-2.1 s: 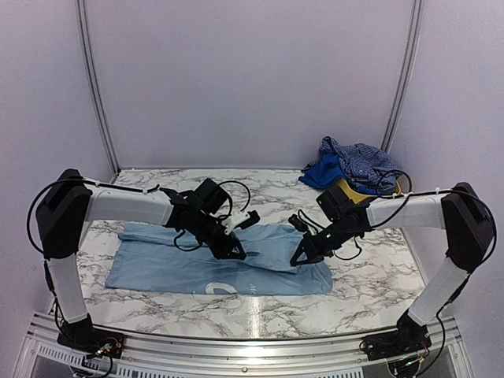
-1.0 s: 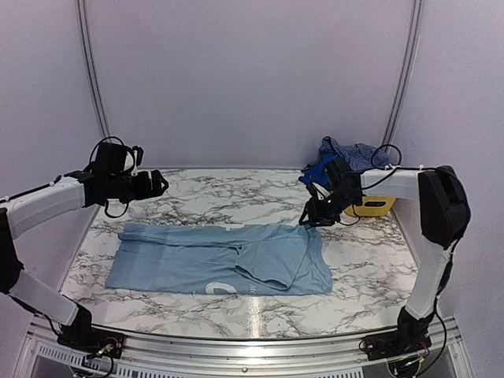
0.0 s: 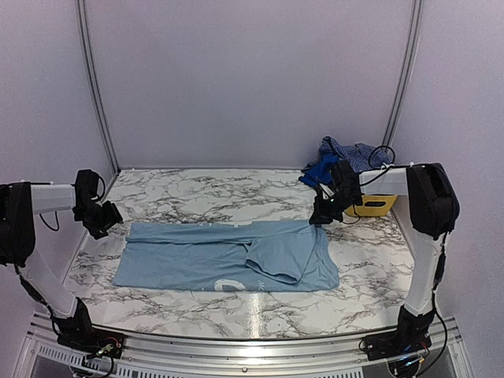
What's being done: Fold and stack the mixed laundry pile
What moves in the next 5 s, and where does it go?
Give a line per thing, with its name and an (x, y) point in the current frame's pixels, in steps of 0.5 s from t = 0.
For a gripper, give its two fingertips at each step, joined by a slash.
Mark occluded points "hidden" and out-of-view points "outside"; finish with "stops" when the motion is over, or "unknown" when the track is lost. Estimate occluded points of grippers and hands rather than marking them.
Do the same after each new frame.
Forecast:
light blue printed T-shirt: (228, 257) (228, 257) (228, 257) (228, 257) (228, 257) (228, 257) (228, 257) (230, 260) (230, 262) (230, 263) (207, 246)
robot's left gripper: (109, 233)/(123, 222) (138, 224)/(146, 220) (139, 225)/(144, 223) (140, 227)/(146, 224) (141, 228)/(146, 224) (140, 238)/(144, 236) (139, 239)/(142, 237) (138, 221)/(143, 218) (147, 231)/(152, 230) (156, 229)/(162, 229) (138, 246)/(141, 246)
robot's right gripper: (310, 222)/(310, 222) (309, 219)/(317, 221) (247, 209)/(255, 207) (224, 241)/(232, 235) (232, 241)/(232, 241) (237, 251)/(238, 251) (222, 229)/(226, 226) (236, 252)/(239, 250) (251, 238)/(259, 235) (291, 258)/(301, 257) (262, 207)/(271, 205)

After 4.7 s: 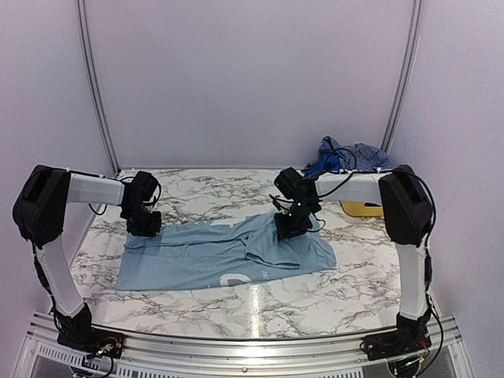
light blue printed T-shirt: (226, 253) (205, 245) (205, 245) (218, 236) (226, 234) (249, 250) (254, 254) (254, 253) (251, 249) stops
robot's left gripper: (151, 236)/(154, 236) (135, 243)/(139, 243) (158, 239)/(160, 239) (173, 245)/(175, 245) (200, 280)/(200, 280) (273, 308)/(274, 309) (230, 244)/(236, 245) (220, 240)/(223, 240) (215, 223)/(223, 223) (191, 262)/(205, 259) (188, 303)/(201, 301)
robot's right gripper: (280, 239)/(289, 237) (266, 200)/(276, 198) (259, 229)/(268, 227) (270, 200)/(278, 200) (272, 166)/(282, 166) (295, 199)/(305, 199) (287, 222)/(296, 221) (267, 224)/(276, 223) (263, 205)/(273, 204) (277, 244)/(289, 245) (292, 323)/(304, 322)

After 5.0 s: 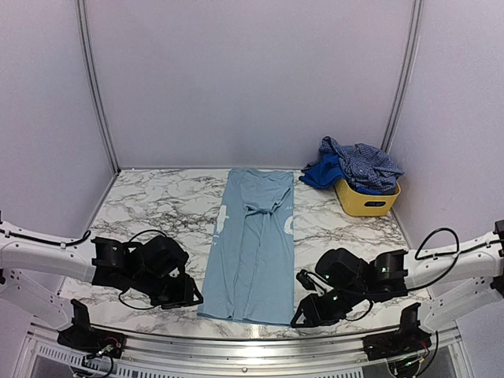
light blue printed T-shirt: (252, 248) (252, 248) (252, 250) (254, 253) (254, 236) (254, 225) (254, 222) stops
robot's left gripper: (189, 304)/(202, 302) (195, 313)/(205, 310) (206, 312)/(209, 311) (217, 319)/(217, 319) (220, 250)/(220, 250) (227, 214)/(227, 214) (224, 212)/(224, 212) (204, 208)/(218, 200) (188, 211)/(209, 199) (190, 229)/(213, 218) (194, 260)/(211, 253)
robot's right gripper: (292, 323)/(304, 322) (284, 323)/(296, 323) (286, 323)/(287, 322) (288, 313)/(288, 313) (290, 246)/(290, 246) (285, 213)/(285, 213) (283, 215)/(284, 215) (281, 208)/(291, 210) (249, 229)/(254, 229) (262, 201)/(268, 202) (292, 248)/(301, 250)

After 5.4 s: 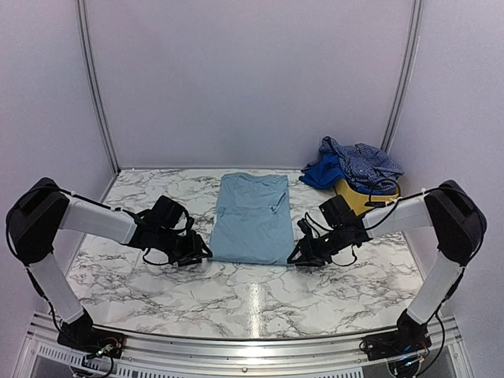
light blue printed T-shirt: (253, 220) (253, 223) (254, 245) (254, 248) (254, 245) (255, 244) (254, 239) (253, 232) stops
robot's left gripper: (202, 261)/(212, 256) (213, 258)/(213, 258) (209, 288)/(209, 288) (208, 241)/(208, 241) (217, 234)/(217, 234) (213, 229)/(213, 229) (213, 202)/(213, 202) (214, 202)/(214, 202) (191, 195)/(213, 185) (207, 203)/(223, 194) (215, 211)/(225, 205)
robot's right gripper: (288, 262)/(296, 264) (288, 264)/(289, 264) (299, 290)/(299, 290) (304, 253)/(304, 253) (291, 240)/(291, 240) (296, 228)/(296, 228) (292, 209)/(292, 209) (286, 207)/(286, 207) (296, 185)/(307, 190) (291, 198)/(300, 200) (290, 204)/(296, 205)

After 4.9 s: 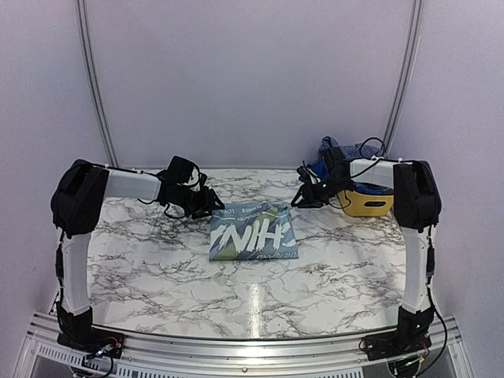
robot's left gripper: (213, 213)/(224, 207) (217, 214)/(225, 209) (217, 213)/(224, 210) (220, 212)/(221, 212) (210, 212)/(225, 204) (218, 203)/(235, 194) (228, 210)/(241, 204) (227, 210)/(241, 203) (227, 210)/(241, 203) (227, 210)/(240, 203) (222, 207)/(242, 196)
robot's right gripper: (292, 205)/(298, 206) (284, 202)/(289, 203) (282, 207)/(289, 209) (289, 197)/(289, 197) (293, 196)/(302, 199) (279, 189)/(285, 191) (293, 207)/(296, 209) (289, 203)/(290, 203) (286, 211)/(289, 212) (290, 211)/(290, 211) (297, 208)/(298, 208)

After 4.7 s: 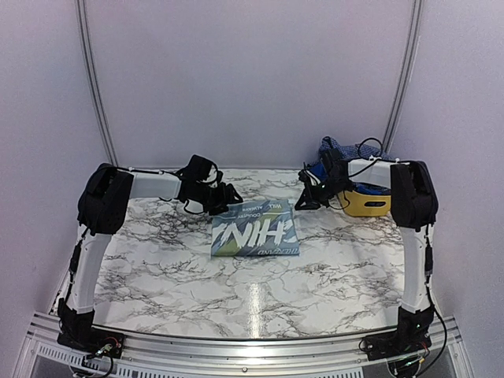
robot's left gripper: (226, 210)/(240, 202) (211, 197)/(232, 187) (203, 210)/(221, 201) (211, 210)/(221, 204) (219, 207)/(219, 207) (224, 200)/(224, 200) (215, 205)/(227, 198) (237, 184)/(255, 173) (228, 203)/(244, 190) (236, 206)/(253, 195) (227, 235)/(244, 224)
robot's right gripper: (296, 209)/(296, 209) (292, 196)/(300, 199) (281, 191)/(290, 195) (279, 198)/(281, 199) (282, 191)/(282, 191) (291, 191)/(291, 191) (287, 193)/(296, 197) (272, 170)/(279, 177) (276, 188)/(281, 197) (264, 191)/(267, 202) (263, 228)/(268, 238)

